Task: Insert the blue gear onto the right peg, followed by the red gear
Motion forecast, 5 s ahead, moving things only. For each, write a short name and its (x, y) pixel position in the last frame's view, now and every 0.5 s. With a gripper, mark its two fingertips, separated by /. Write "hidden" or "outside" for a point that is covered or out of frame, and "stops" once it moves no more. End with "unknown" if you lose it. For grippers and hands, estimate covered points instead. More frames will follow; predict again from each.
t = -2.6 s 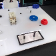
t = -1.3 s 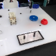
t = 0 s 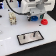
blue gear: (34, 18) (35, 18) (36, 17) (37, 16) (39, 16) (40, 18) (38, 22) (38, 26) (37, 30) (36, 30) (35, 30)
gripper: (27, 22)/(39, 21) (27, 22)/(39, 21) (29, 22)/(37, 21) (31, 20)/(40, 19) (33, 18)/(42, 17) (33, 20)/(44, 19) (30, 25)/(42, 24) (28, 33)/(41, 31) (27, 36)/(40, 34) (26, 34)/(39, 32) (25, 35)/(38, 34)

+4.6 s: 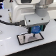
blue gear: (35, 29) (35, 31) (36, 31) (35, 32) (35, 34) (34, 36) stops
gripper: (26, 34)/(39, 32) (25, 35)/(38, 34) (26, 36)/(40, 34) (25, 39)/(38, 37) (25, 43)/(38, 41) (24, 38)/(42, 36) (25, 28)/(43, 26) (31, 23)/(47, 21) (37, 20)/(51, 18) (39, 21)/(52, 20) (38, 25)/(50, 24)

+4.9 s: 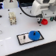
red gear: (44, 22) (45, 22) (46, 22) (46, 19) (45, 18) (41, 20) (40, 25) (38, 30) (37, 32) (37, 31) (36, 31)
gripper: (38, 25)/(50, 23) (37, 26)/(50, 24) (40, 25)/(48, 25) (43, 22)/(49, 21) (39, 19)/(46, 19) (34, 21)/(43, 20) (32, 27)/(41, 26) (29, 33)/(39, 32) (28, 35)/(37, 34) (28, 34)/(37, 33) (28, 34)/(37, 33)

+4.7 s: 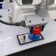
red gear: (37, 31) (36, 31) (36, 31) (36, 30) (36, 29) (36, 30) (36, 32) (36, 32) (36, 31) (36, 32) (36, 32)
gripper: (28, 34)/(37, 32) (27, 35)/(37, 34) (28, 33)/(37, 32) (27, 34)/(36, 33) (28, 31)/(37, 30) (27, 34)/(37, 33) (27, 35)/(37, 34) (28, 34)/(37, 33) (27, 35)/(37, 34) (28, 32)/(37, 31) (27, 35)/(36, 34)

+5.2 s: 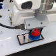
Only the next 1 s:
red gear: (36, 32) (35, 34) (35, 34)
gripper: (27, 36)/(36, 35) (26, 38)/(35, 37) (27, 37)/(36, 36)

